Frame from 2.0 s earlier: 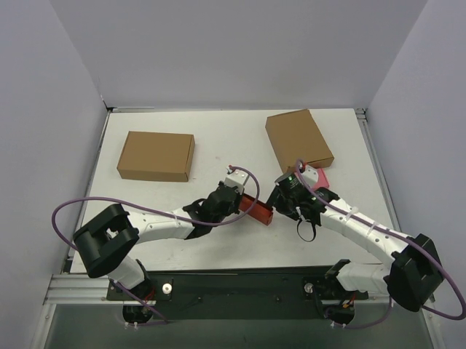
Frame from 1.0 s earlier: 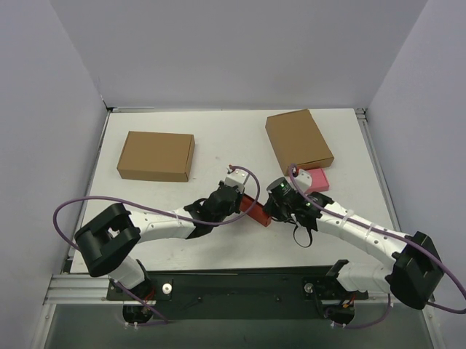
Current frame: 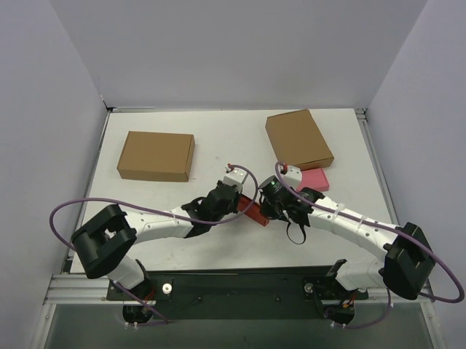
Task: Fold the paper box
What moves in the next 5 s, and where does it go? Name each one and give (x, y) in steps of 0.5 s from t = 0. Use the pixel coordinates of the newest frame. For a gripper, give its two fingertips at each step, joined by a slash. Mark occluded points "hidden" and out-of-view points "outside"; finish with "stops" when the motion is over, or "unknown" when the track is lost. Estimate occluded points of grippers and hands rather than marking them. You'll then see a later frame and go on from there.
left gripper: (242, 198)/(238, 208) (241, 193)/(239, 205) (239, 188)/(240, 203) (237, 183)/(240, 200) (236, 178)/(241, 197) (234, 173)/(242, 194) (232, 168)/(242, 192) stops
right gripper: (259, 209)/(267, 217) (258, 207)/(265, 217) (256, 205)/(264, 217) (255, 203)/(262, 217) (253, 201)/(261, 217) (252, 199)/(260, 216) (250, 197)/(258, 216) stops

